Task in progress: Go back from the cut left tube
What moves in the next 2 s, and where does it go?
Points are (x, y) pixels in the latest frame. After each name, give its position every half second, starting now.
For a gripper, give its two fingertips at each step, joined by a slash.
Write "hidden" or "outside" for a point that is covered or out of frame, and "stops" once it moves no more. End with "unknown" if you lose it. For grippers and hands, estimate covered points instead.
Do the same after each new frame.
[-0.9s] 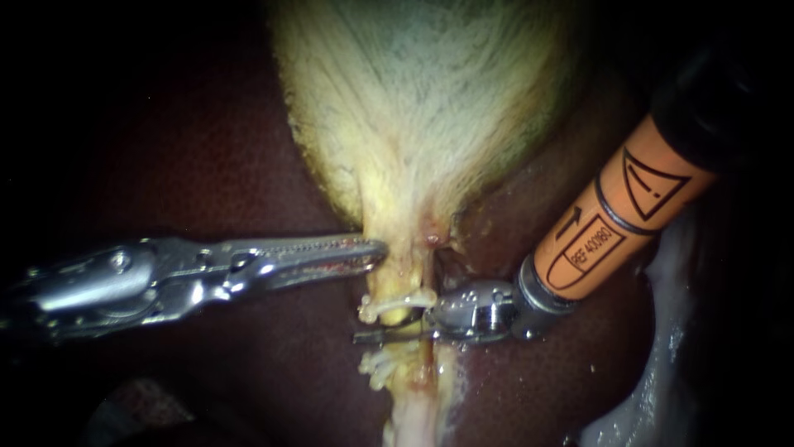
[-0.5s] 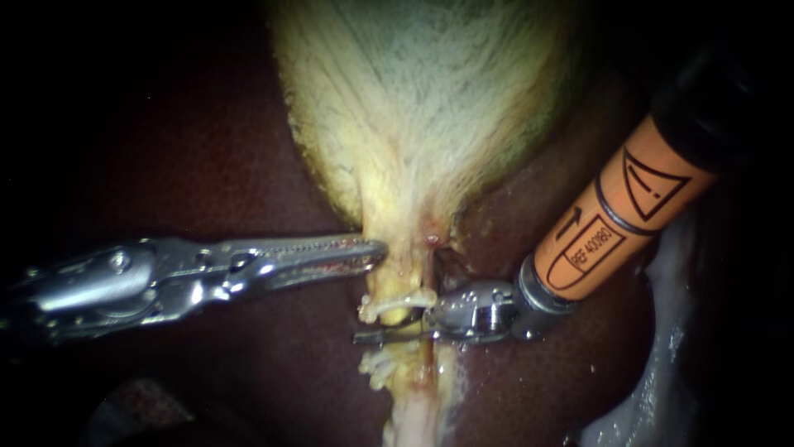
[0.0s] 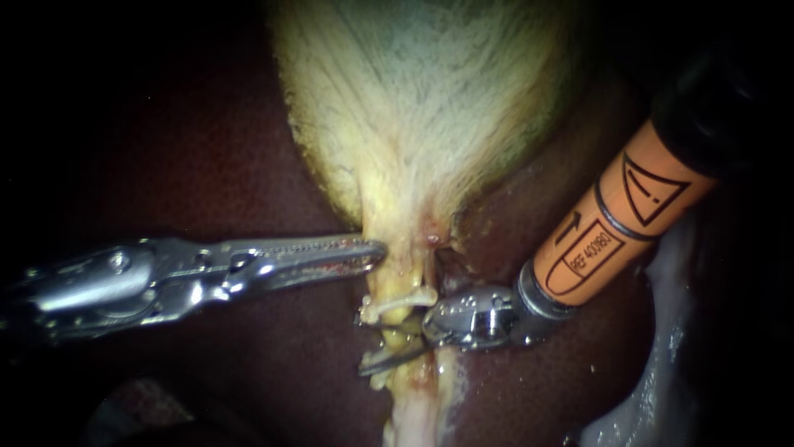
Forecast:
left gripper (forceps): (381, 242)/(387, 253) (380, 242)/(386, 253) (380, 241)/(386, 253) (387, 241)/(393, 253) (397, 242)/(403, 253)
right gripper (scissors): (355, 320)/(359, 372) (407, 328)/(417, 382) (477, 277)/(491, 340) (518, 246)/(535, 314) (517, 247)/(535, 314)

